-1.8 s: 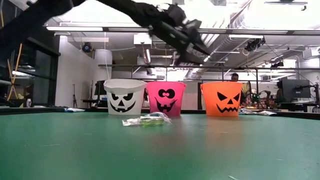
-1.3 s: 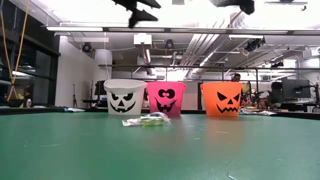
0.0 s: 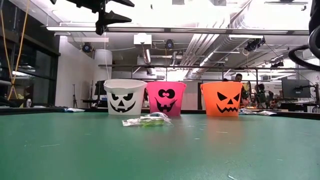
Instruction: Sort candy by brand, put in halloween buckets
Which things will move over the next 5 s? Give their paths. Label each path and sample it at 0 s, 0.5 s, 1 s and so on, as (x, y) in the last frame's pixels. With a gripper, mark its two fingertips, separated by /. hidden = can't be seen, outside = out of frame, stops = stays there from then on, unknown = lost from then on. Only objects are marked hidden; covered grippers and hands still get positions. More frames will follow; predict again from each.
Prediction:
orange candy in clear wrapper: hidden hidden (214, 62) (217, 71) hidden hidden hidden hidden hidden hidden hidden
blue candy in clear wrapper: (157, 116) (157, 116) (157, 116) (157, 116) (157, 116) (157, 116) (157, 116) (168, 104) (195, 73) (232, 59) hidden
robot's right gripper: outside outside (215, 56)/(215, 57) (218, 68)/(220, 69) (212, 68)/(224, 71) (186, 45)/(198, 59) (152, 77)/(171, 90) (147, 115)/(164, 117) (200, 75)/(202, 75) (233, 62)/(235, 62) (222, 78)/(232, 81)

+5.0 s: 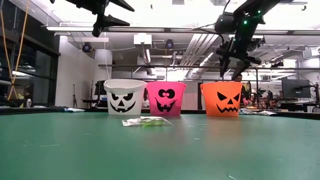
dark candy in clear wrapper: (245, 111) (245, 111) (245, 111) (244, 111) (237, 92) (229, 70) (230, 69) hidden hidden hidden hidden
green candy in clear wrapper: (146, 122) (146, 122) (146, 122) (146, 122) (146, 122) (146, 122) (146, 122) (146, 122) (155, 111) (178, 85) (200, 60)
robot's left gripper: (130, 24)/(134, 12) (128, 30)/(133, 19) (129, 33)/(134, 22) (127, 35)/(132, 26) (126, 36)/(131, 27) (124, 37)/(130, 29) (126, 36)/(131, 27) (142, 25)/(146, 13) (150, 81)/(147, 76) (143, 127)/(139, 130) (192, 74)/(192, 74)
robot's right gripper: (222, 78)/(232, 81) (227, 76)/(240, 79) (233, 103)/(247, 106) (234, 111)/(244, 113) (238, 101)/(238, 101) (226, 68)/(226, 68) (225, 71)/(227, 71) (213, 48)/(221, 58) (208, 24)/(217, 38) (212, 28)/(221, 40) (203, 8)/(210, 23)

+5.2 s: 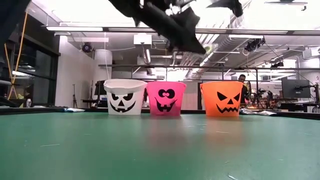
green candy in clear wrapper: (209, 50) (215, 67) hidden hidden hidden hidden hidden hidden hidden hidden hidden
robot's left gripper: (204, 52)/(204, 52) (213, 64)/(213, 64) (204, 70)/(212, 67) (180, 51)/(185, 42) (148, 33)/(154, 17) (148, 32)/(154, 18) (148, 32)/(154, 17) (148, 32)/(154, 18) (148, 32)/(154, 18) (147, 18)/(151, 1) outside
robot's right gripper: outside/(205, 9) outside outside outside/(222, 16) outside outside outside outside outside outside (184, 59)/(184, 59)

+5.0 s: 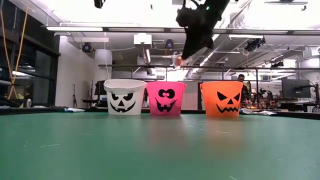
orange candy in clear wrapper: (179, 60) (216, 71) (225, 78) hidden hidden hidden hidden hidden hidden hidden hidden
robot's left gripper: outside outside outside (83, 23)/outside outside outside outside (127, 44)/(127, 44) (121, 68)/(129, 64) (97, 81)/(107, 79) (74, 99)/(84, 102)
robot's right gripper: (184, 59)/(184, 59) (220, 69)/(220, 69) (222, 75)/(228, 76) (212, 70)/(223, 73) (206, 65)/(216, 69) (205, 65)/(216, 69) (209, 54)/(219, 59) (219, 27)/(228, 35) (218, 30)/(225, 37) (208, 30)/(217, 37) (202, 48)/(212, 54)

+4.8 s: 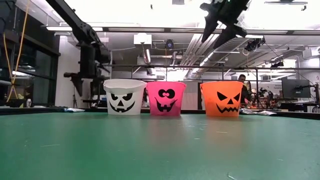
blue and white candy bar: (76, 110) (76, 110) (81, 107) (93, 96) (122, 64) hidden hidden hidden hidden hidden hidden
robot's left gripper: (82, 95)/(92, 96) (75, 106)/(85, 108) (76, 111)/(83, 113) (90, 95)/(90, 95) (130, 58)/(130, 58) (126, 67)/(132, 65) (133, 58)/(140, 52) (133, 45)/(138, 39) (133, 45)/(137, 39) (135, 42)/(140, 36) (135, 42)/(140, 36)
robot's right gripper: (203, 42)/(214, 49) (201, 50)/(211, 55) (202, 50)/(212, 55) (202, 50)/(211, 55) (203, 52)/(213, 56) (202, 52)/(212, 56) (258, 44)/(262, 57) outside outside outside outside

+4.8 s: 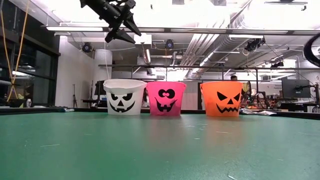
robot's left gripper: (135, 42)/(140, 36) (135, 42)/(140, 36) (135, 42)/(140, 36) (136, 42)/(141, 35) (135, 2)/outside outside outside outside (120, 1)/outside (124, 9)/(128, 2) (123, 10)/(127, 3)
robot's right gripper: outside outside outside (301, 89)/(299, 89) (158, 48)/(159, 48) (127, 55)/(129, 56) (127, 57)/(135, 61) (181, 64)/(188, 64) (242, 93)/(253, 92) (242, 103)/(251, 104) (245, 108)/(253, 109)

